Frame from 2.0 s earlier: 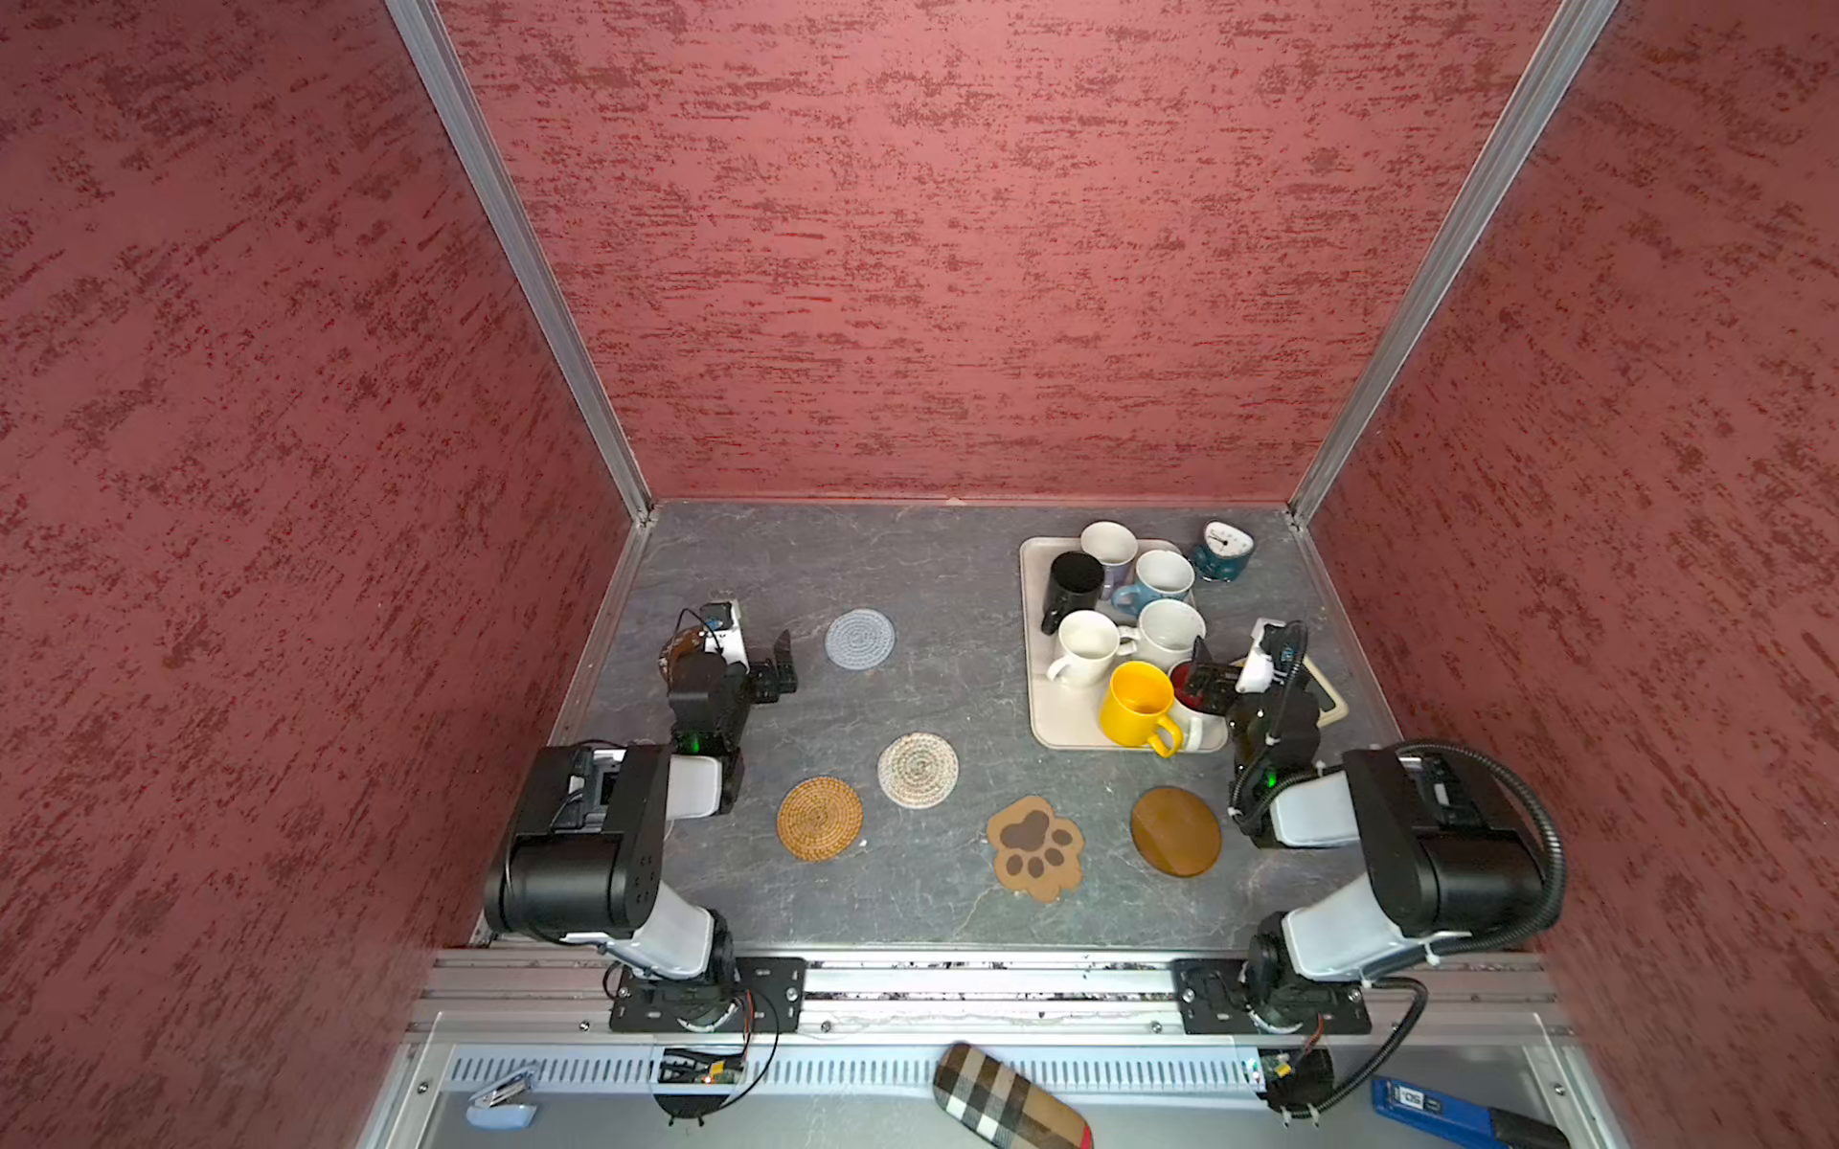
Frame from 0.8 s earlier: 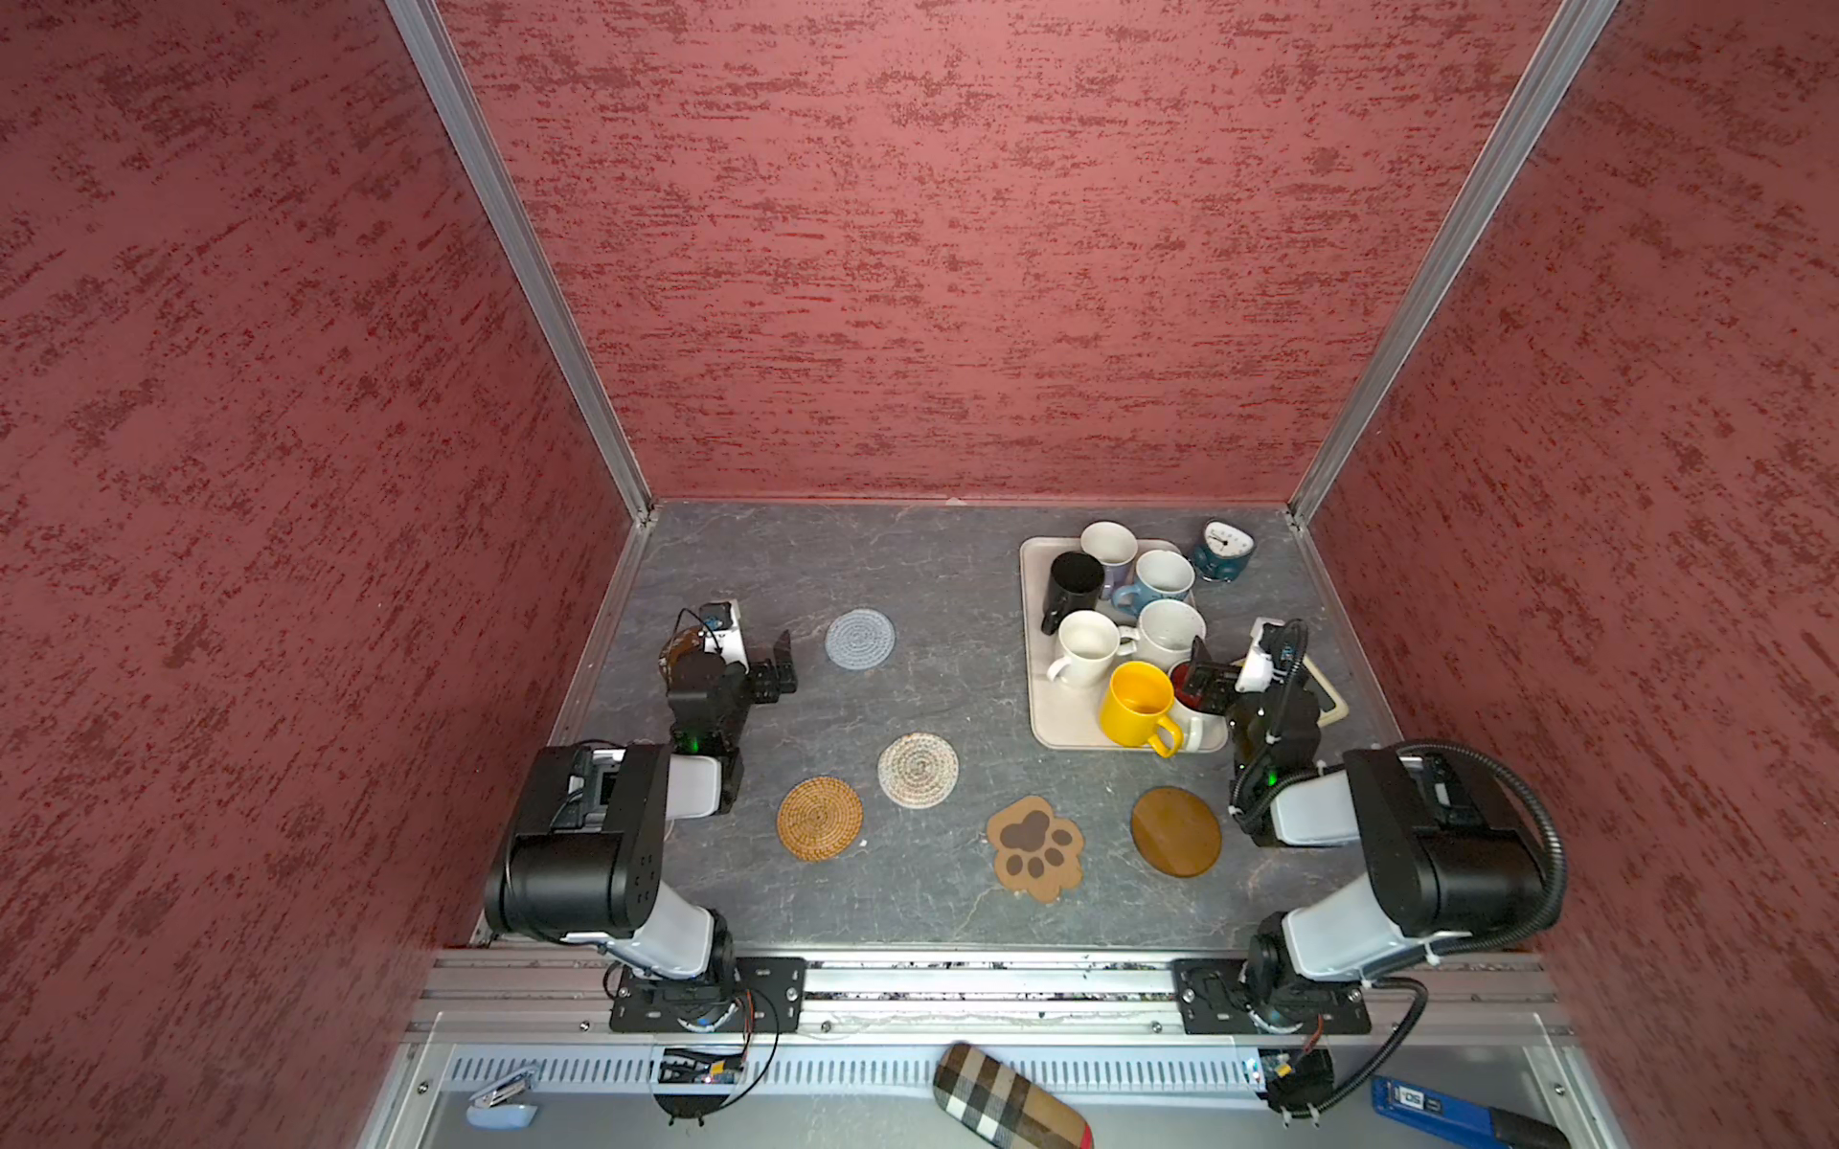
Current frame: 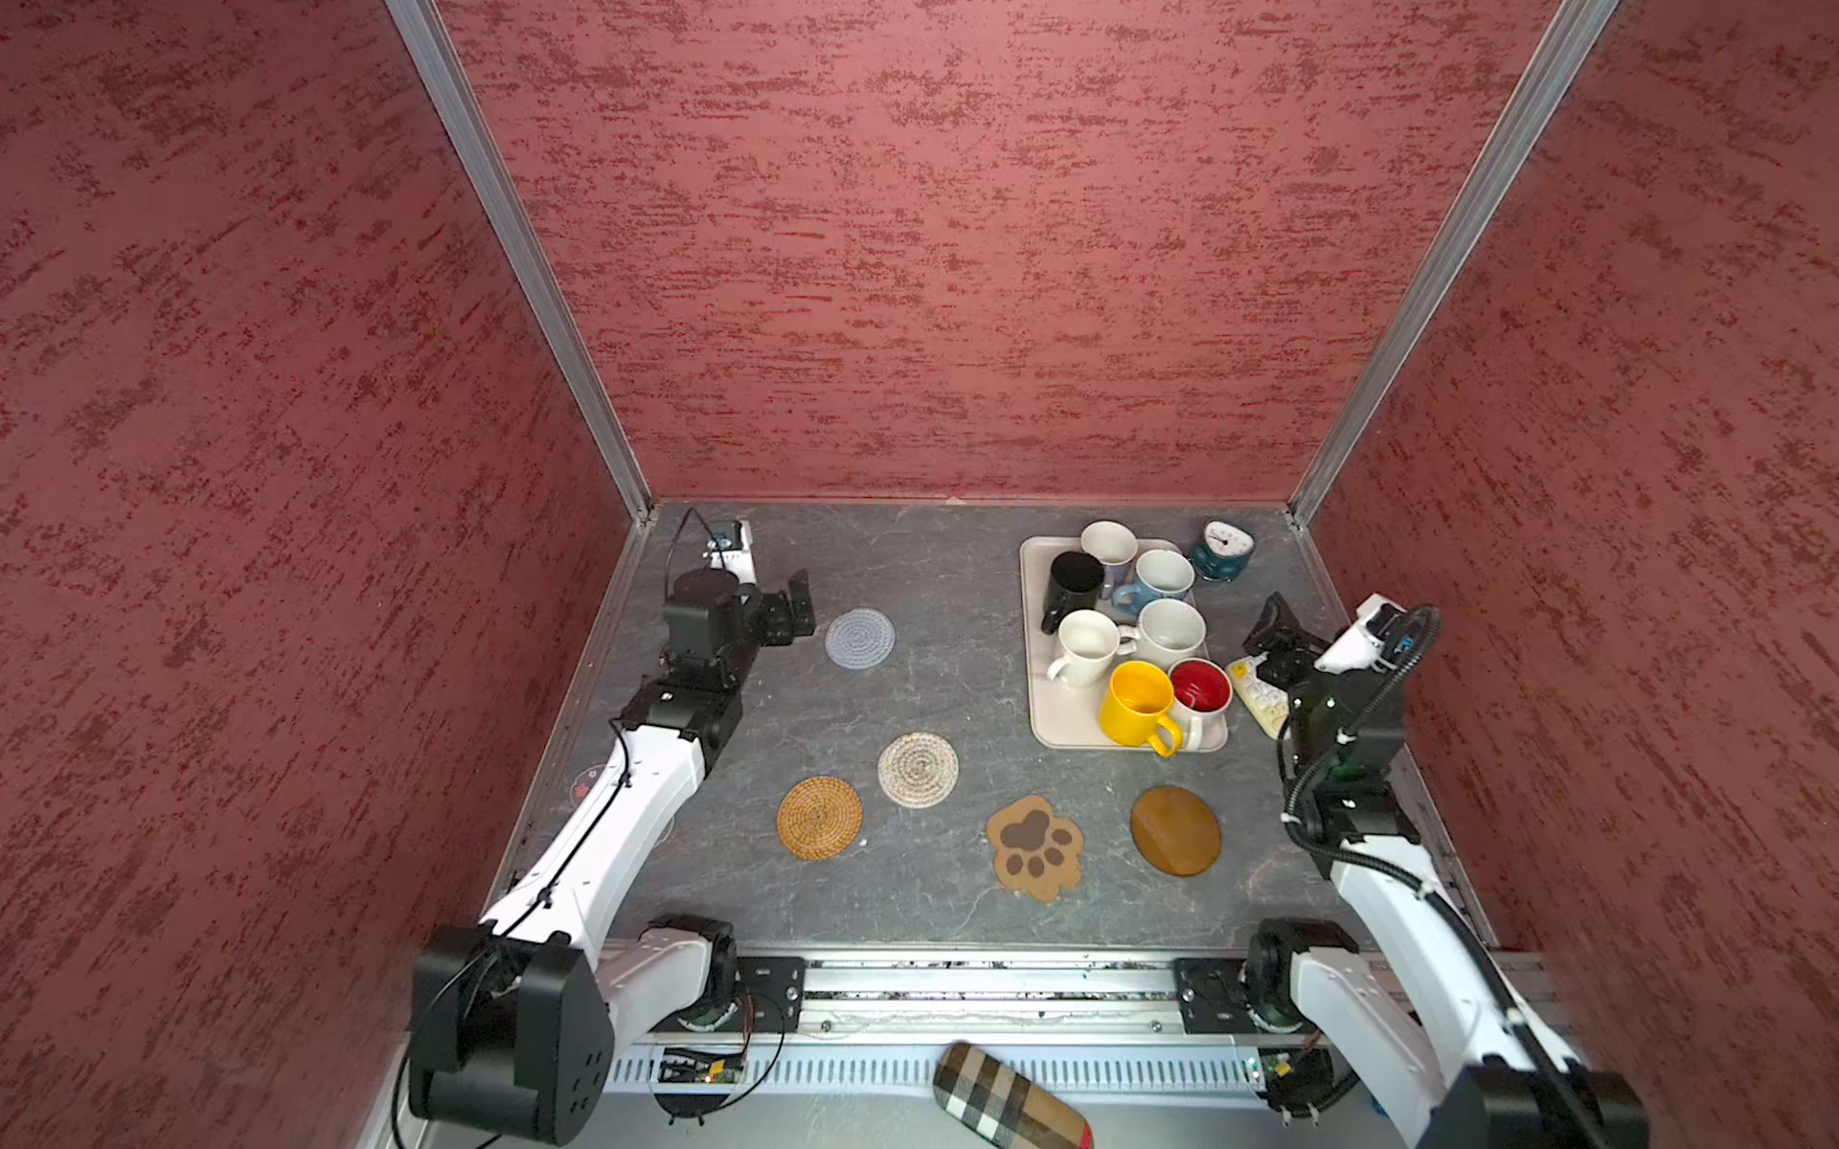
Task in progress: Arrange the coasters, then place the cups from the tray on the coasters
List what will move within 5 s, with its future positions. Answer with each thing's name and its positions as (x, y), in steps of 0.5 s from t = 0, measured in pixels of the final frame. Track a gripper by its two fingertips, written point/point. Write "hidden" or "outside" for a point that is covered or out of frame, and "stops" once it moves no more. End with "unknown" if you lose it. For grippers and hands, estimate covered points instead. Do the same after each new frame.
round grey-blue coaster: (859, 638) (859, 638) (859, 638) (859, 638) (859, 638) (879, 615) (934, 586) stops
robot's left gripper: (730, 578)/(805, 575) (814, 615)/(879, 624) (823, 637)/(887, 644) (852, 632)/(888, 635) (848, 639)/(874, 642) (874, 616)/(894, 617) (931, 583)/(949, 584) (935, 566)/(971, 569) (894, 457)/(968, 463) (801, 633)/(883, 629) (725, 763)/(795, 727)
robot's right gripper: (1273, 596)/(1337, 629) (1169, 608)/(1224, 619) (1127, 631)/(1175, 637) (1131, 634)/(1178, 640) (1130, 629)/(1177, 637) (1129, 627)/(1175, 634) (1132, 625)/(1180, 632) (1124, 632)/(1174, 641) (1080, 600)/(1137, 600) (954, 669)/(1026, 648) (919, 703)/(981, 681)

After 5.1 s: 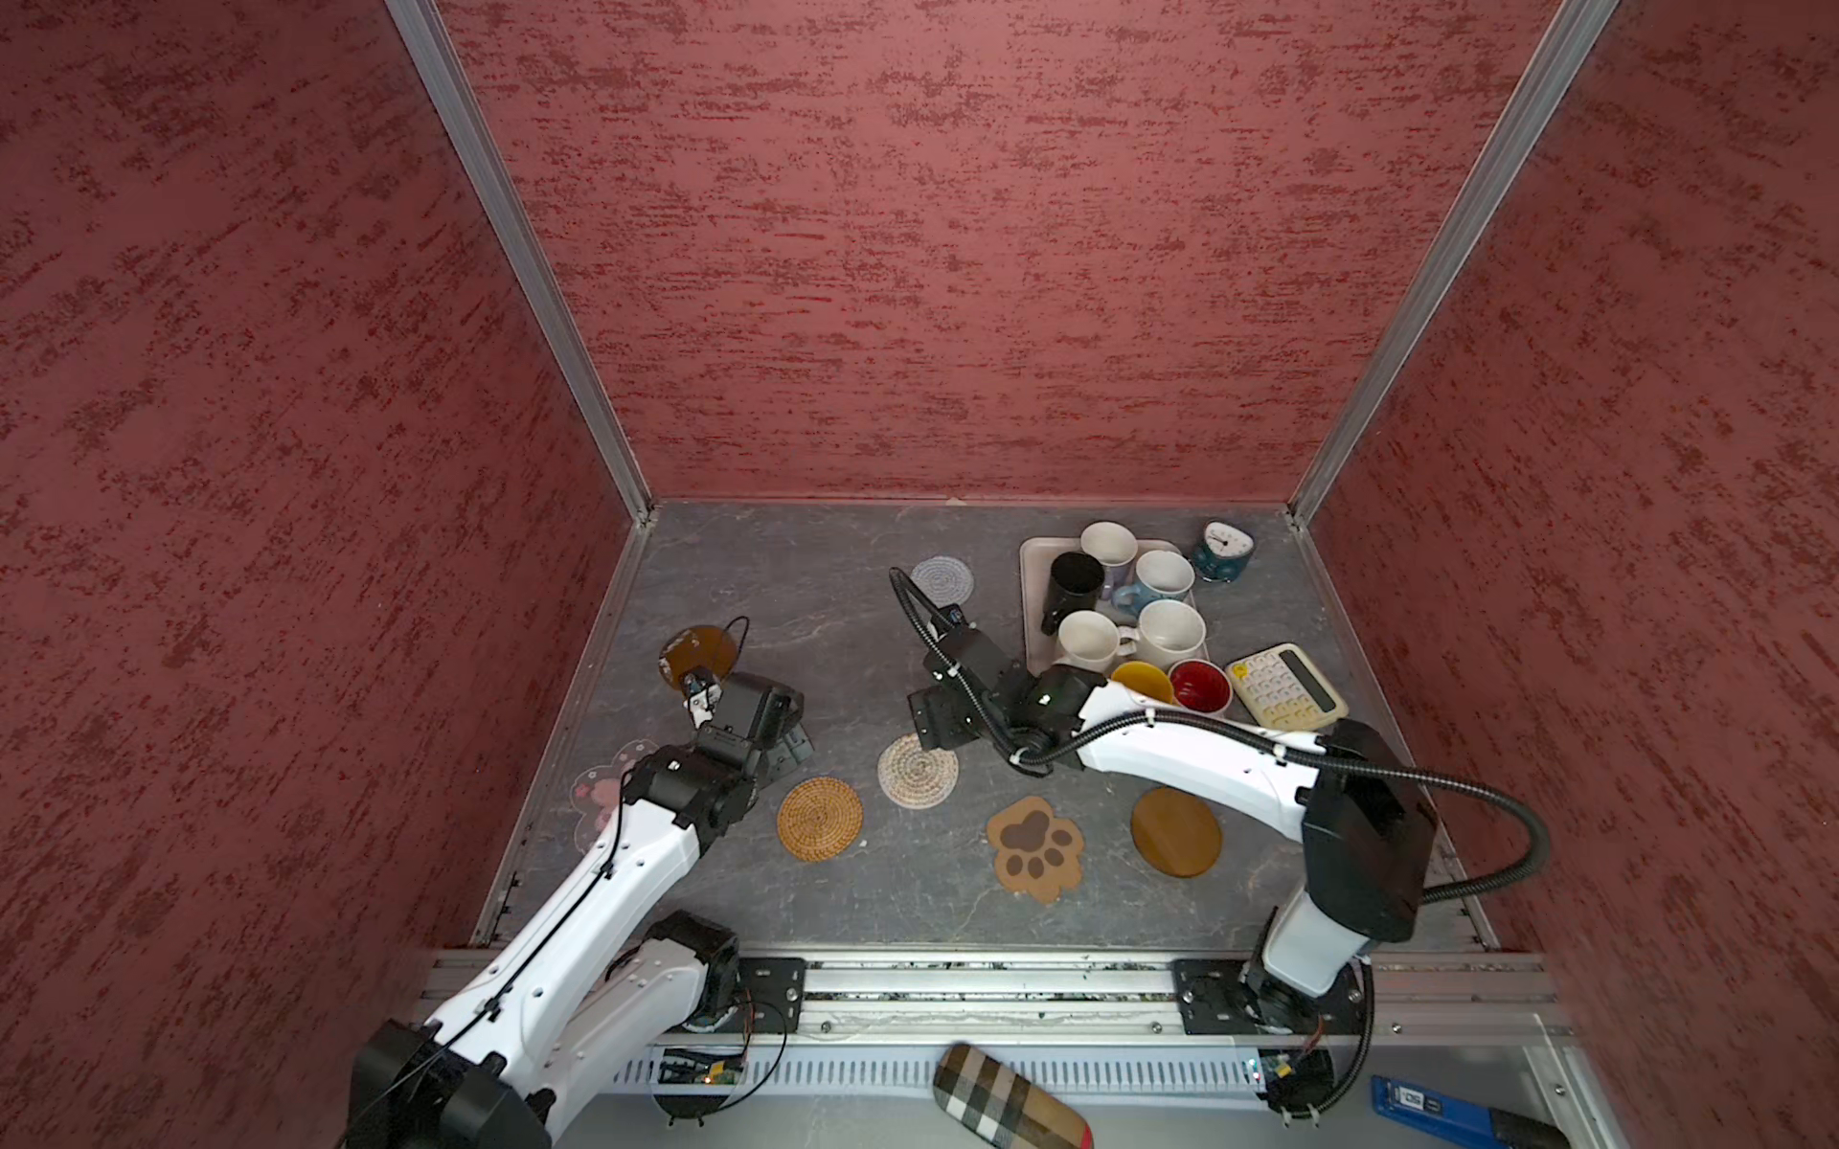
cream woven coaster: (917, 770) (917, 770) (917, 770) (917, 770) (922, 756) (941, 709) (952, 665) (944, 656) stops
robot's right gripper: (917, 709)/(976, 688) (910, 728)/(949, 715) (919, 759)/(959, 744) (910, 770)/(944, 756) (916, 766)/(951, 751) (929, 700)/(966, 693) (947, 656)/(983, 653) (937, 649)/(972, 646) (928, 647)/(963, 643) (919, 645)/(964, 638) (932, 623)/(984, 610)

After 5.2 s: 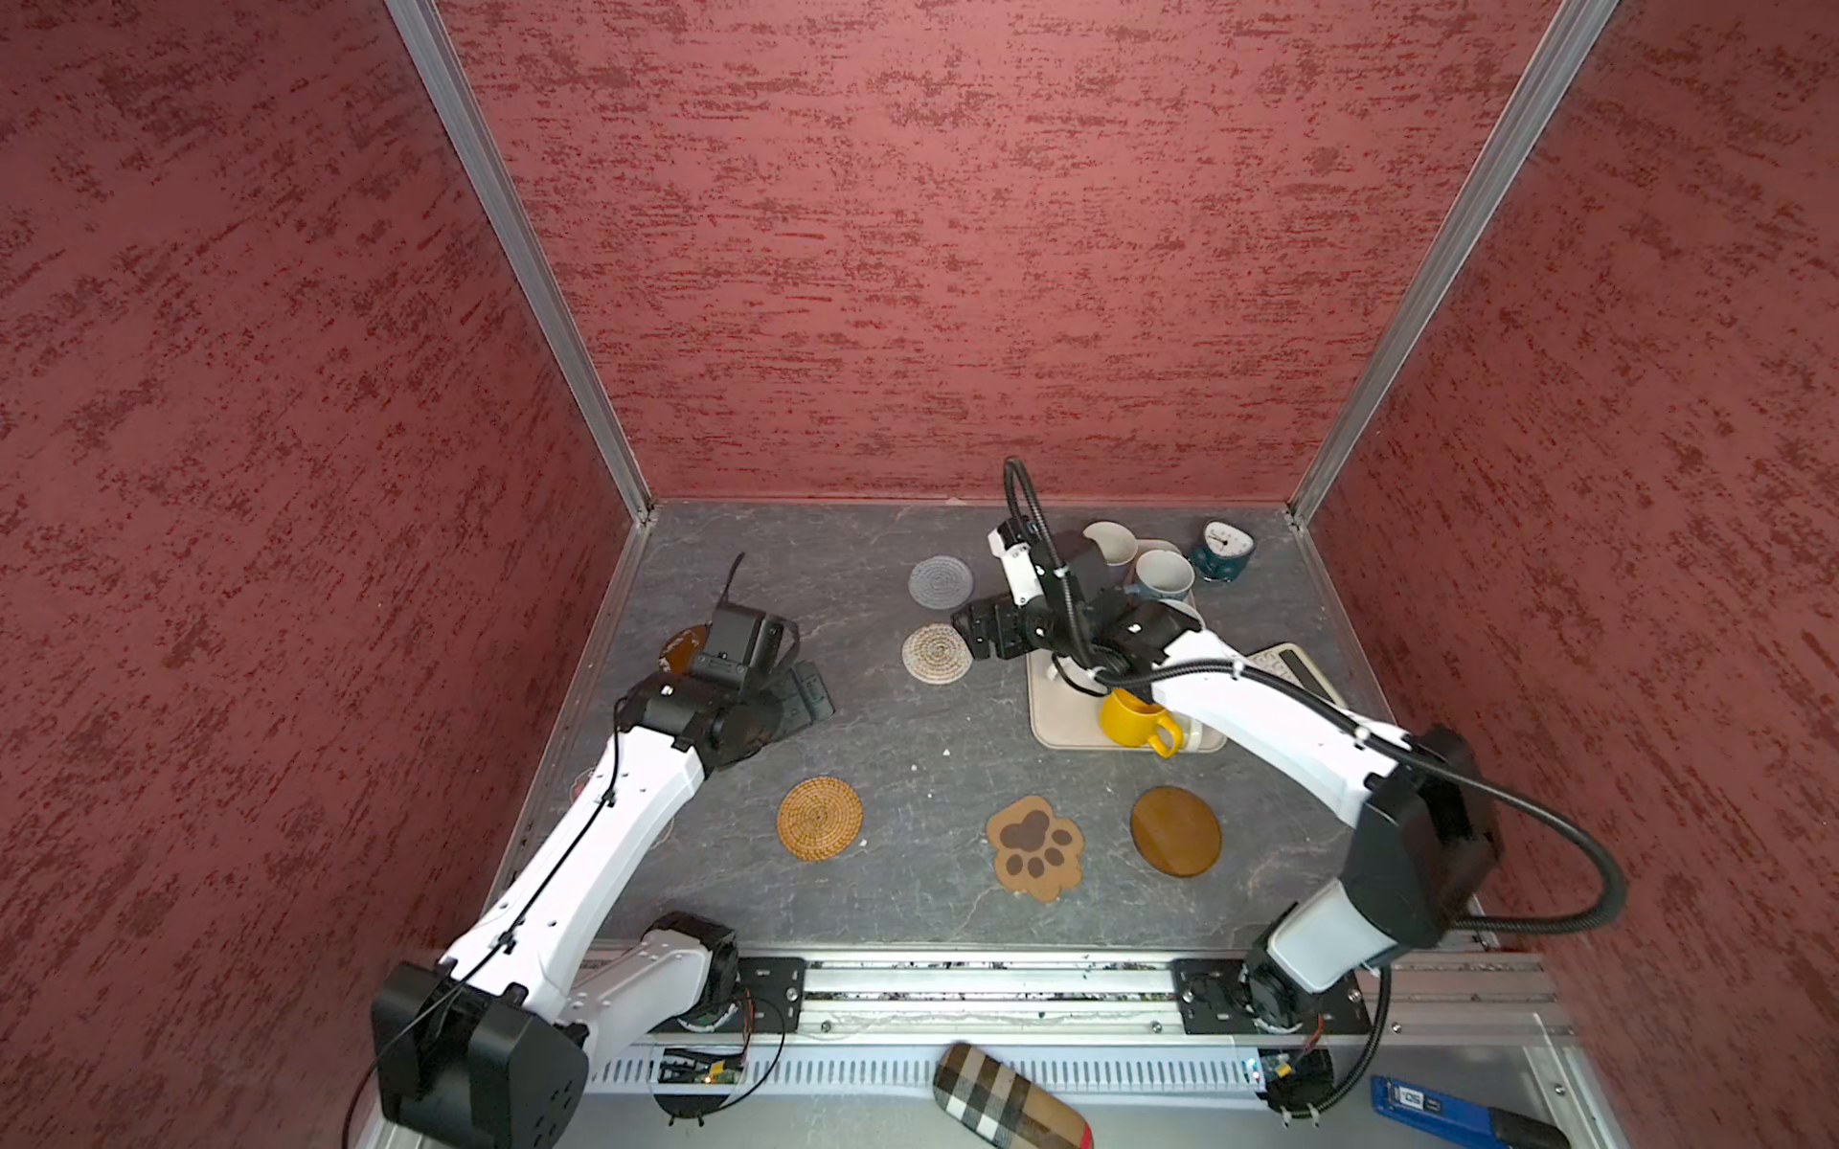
orange rattan coaster: (819, 819) (819, 819) (819, 819) (819, 819) (821, 817) (854, 789) (902, 741) (913, 729) (919, 721) (919, 721) (940, 730)
robot's left gripper: (749, 732)/(820, 697) (751, 765)/(818, 752) (790, 815)/(834, 806) (806, 822)/(840, 812) (813, 821)/(844, 812) (853, 790)/(882, 783) (899, 739)/(927, 733) (914, 719)/(942, 713) (919, 716)/(947, 711) (920, 719)/(948, 714) (936, 729)/(964, 725)
robot's right gripper: (955, 620)/(1013, 602) (1011, 687)/(1068, 670) (1014, 676)/(1070, 661) (1022, 677)/(1077, 663) stops

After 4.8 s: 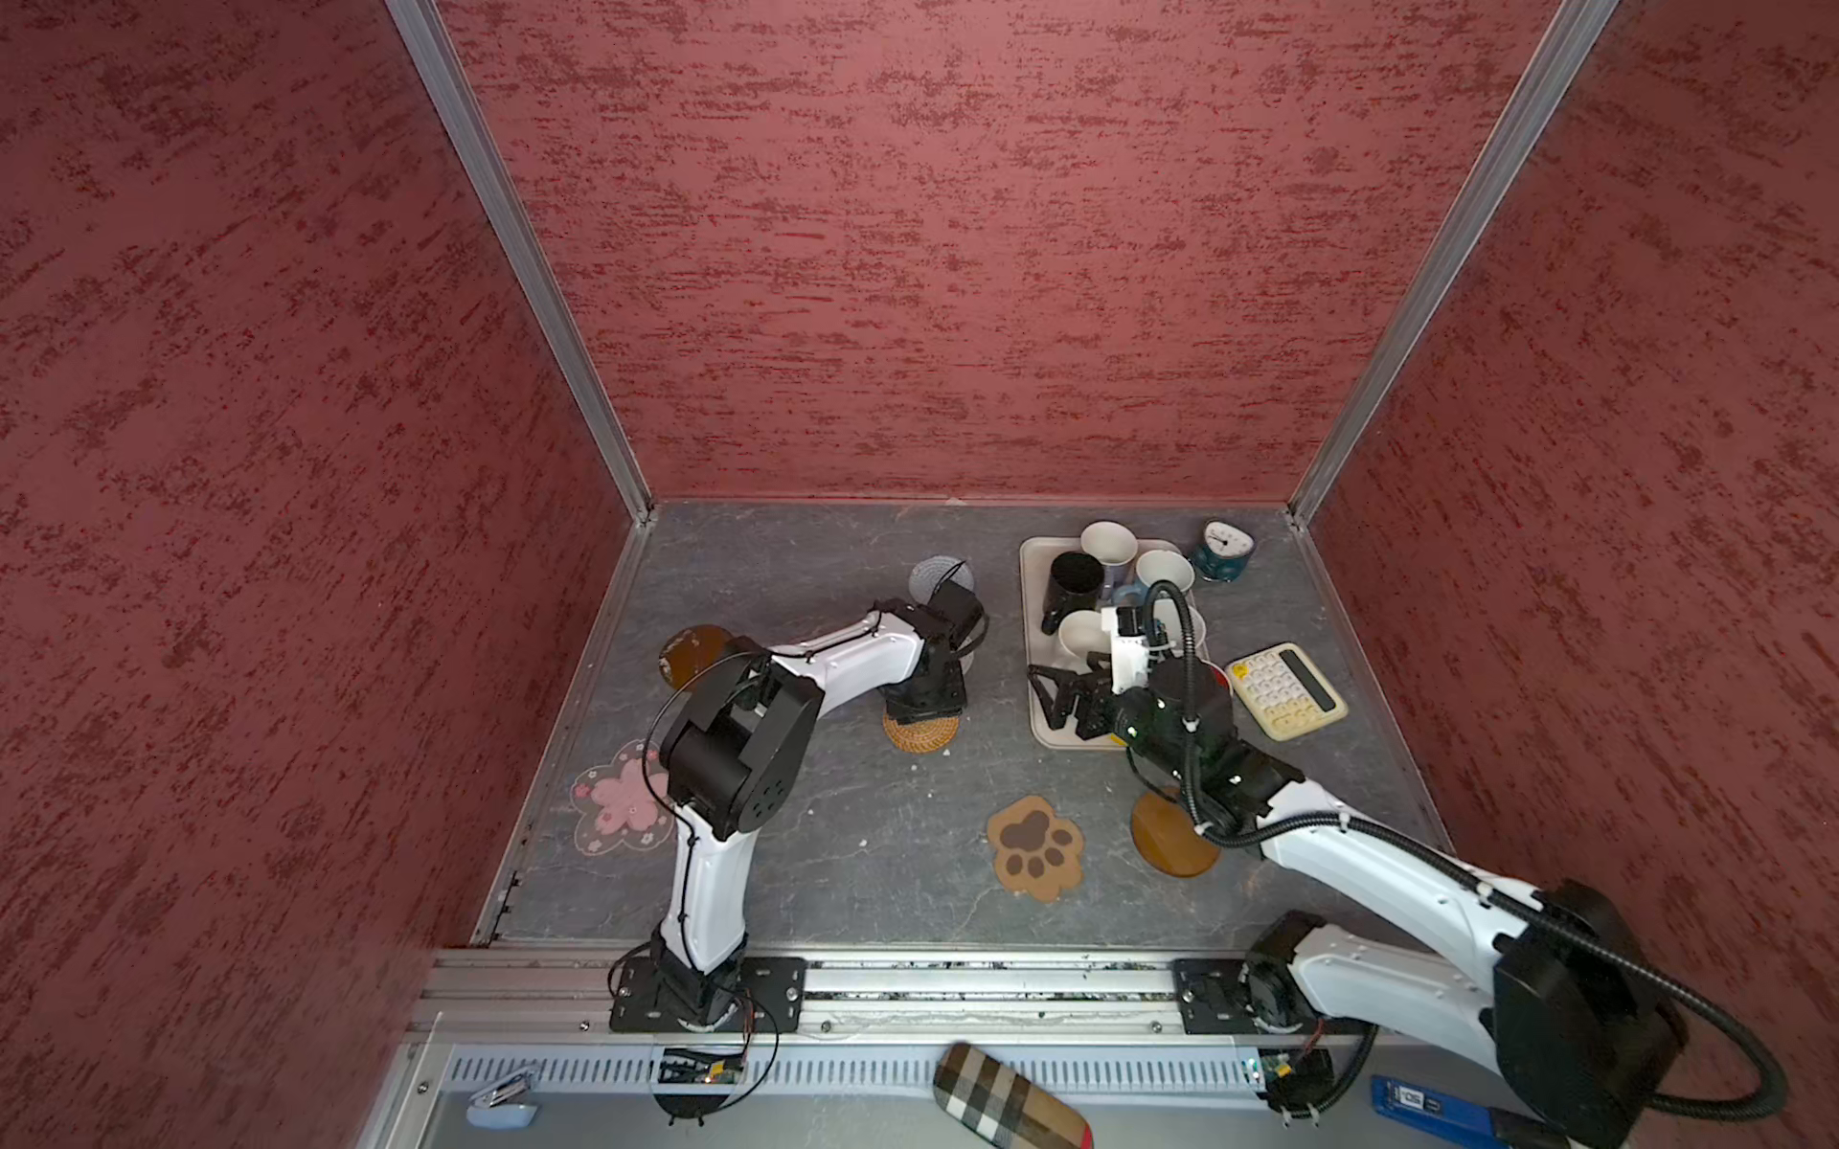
robot's left gripper: (921, 719)/(949, 714) (941, 732)/(969, 728) (927, 736)/(955, 731) (913, 734)/(964, 726) (910, 704)/(959, 696) (775, 658)/(846, 628) (655, 679)/(704, 619) (641, 693)/(677, 648) (640, 672)/(667, 640) (666, 674)/(690, 650) (662, 674)/(693, 645)
robot's right gripper: (1031, 668)/(1088, 658) (1031, 669)/(1088, 658) (1031, 668)/(1088, 658) (1031, 668)/(1088, 658) (1035, 672)/(1092, 661) (993, 629)/(1048, 616) (899, 604)/(951, 588) (854, 590)/(901, 572) stops

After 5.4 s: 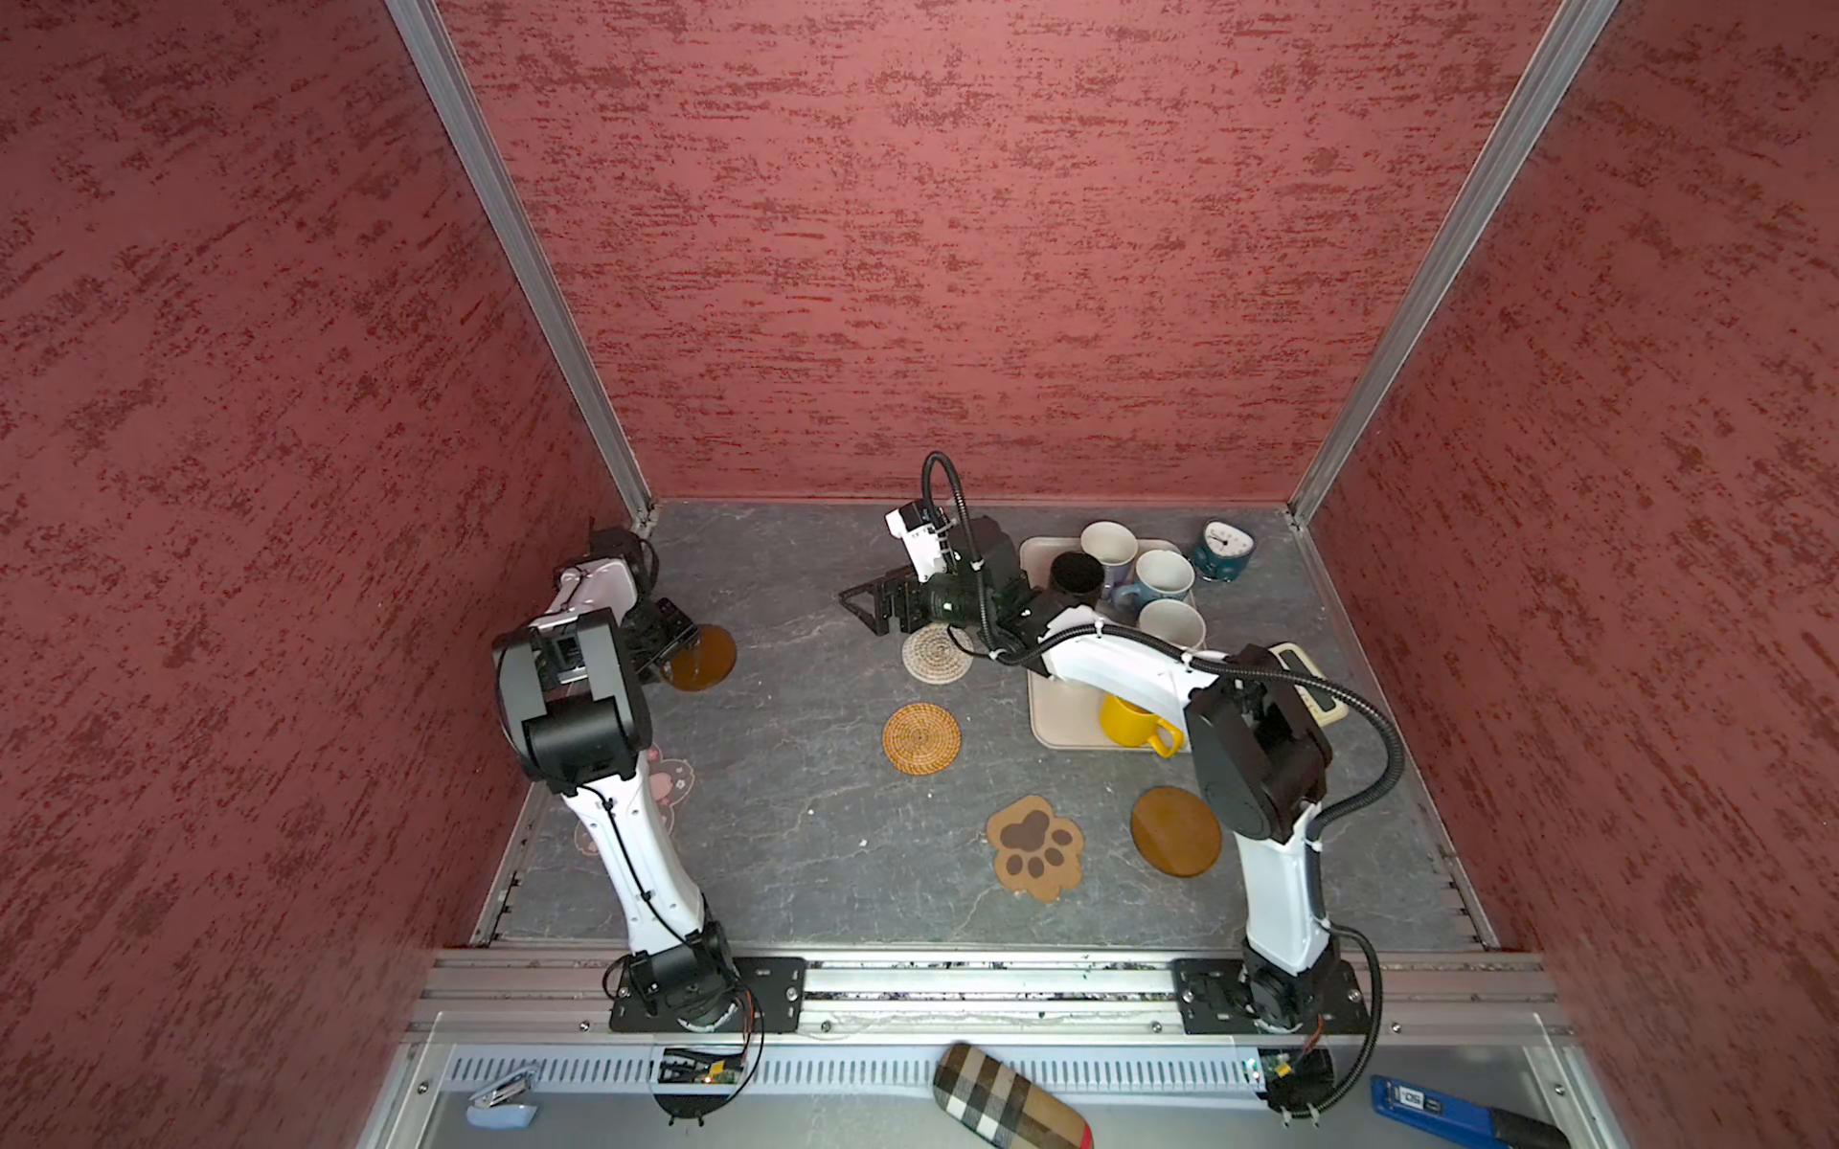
glossy brown round coaster: (695, 658) (703, 655) (728, 639) (797, 606) (827, 591) stops
robot's left gripper: (658, 676)/(689, 650) (667, 671)/(693, 650) (696, 655)/(719, 635) (764, 618)/(785, 601) (796, 603)/(816, 585) (806, 599)/(826, 582) (792, 593)/(823, 566) (712, 618)/(767, 568) (635, 809)/(676, 741) (608, 874)/(626, 795) (603, 855)/(620, 785)
robot's right gripper: (845, 594)/(890, 575) (848, 590)/(892, 573) (852, 589)/(897, 572) (876, 580)/(920, 570) (882, 582)/(925, 573) (883, 579)/(927, 570) (880, 558)/(925, 548) (888, 568)/(938, 558) (855, 629)/(907, 611) (846, 654)/(898, 636) (844, 661)/(896, 644)

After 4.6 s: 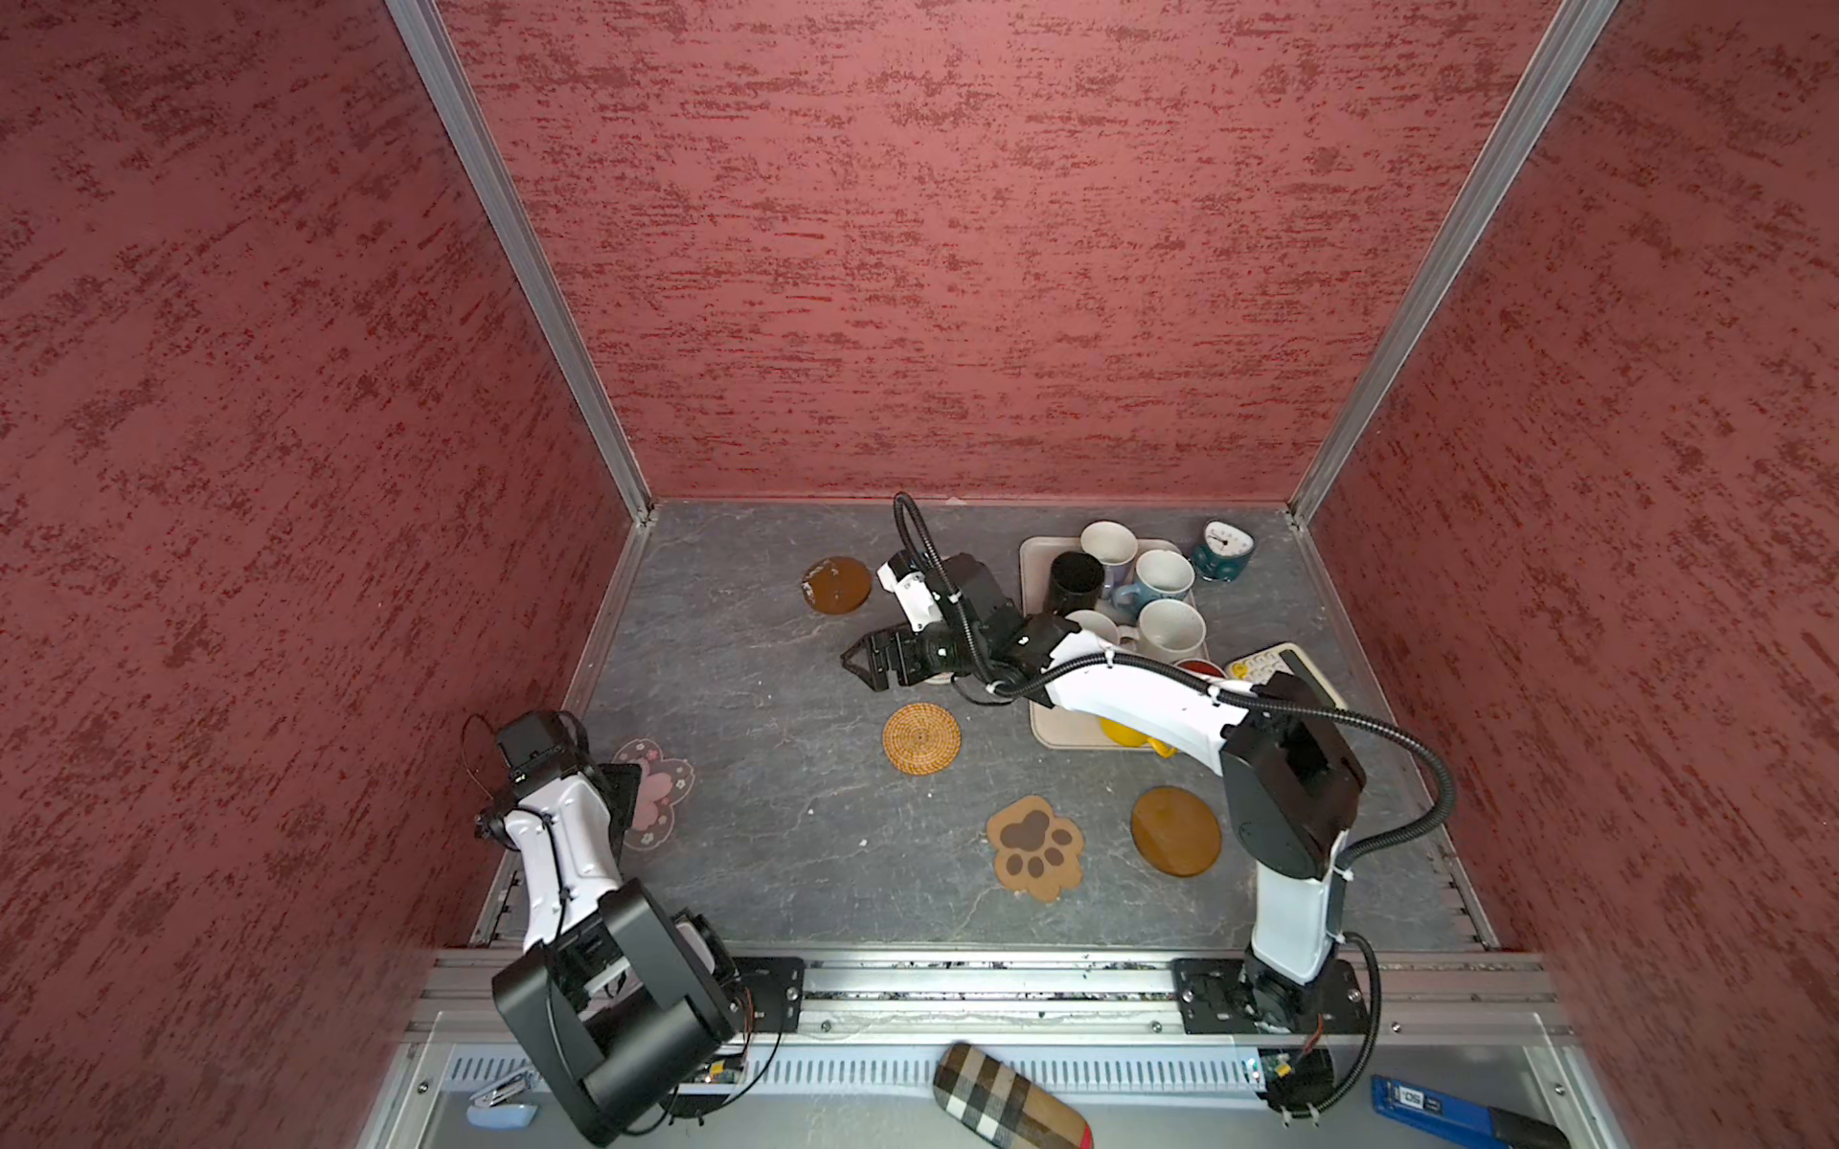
pink flower coaster: (629, 796) (629, 796) (640, 784) (677, 736) (725, 695) (738, 682) (739, 681) (759, 675) (793, 666) (813, 661) (819, 658)
robot's left gripper: (606, 877)/(622, 799) (603, 851)/(621, 783) (607, 842)/(632, 781) (653, 787)/(681, 745) (719, 728)/(754, 694) (697, 706)/(740, 663) (684, 707)/(726, 667) (708, 687)/(747, 657) (750, 678)/(792, 657) (779, 680)/(819, 662) (796, 693)/(830, 677)
robot's right gripper: (846, 658)/(898, 641) (842, 662)/(895, 644) (842, 664)/(894, 644) (849, 669)/(901, 647) (877, 676)/(929, 655) (884, 663)/(936, 643) (900, 674)/(951, 654) (907, 668)/(959, 648) (911, 659)/(963, 640) stops

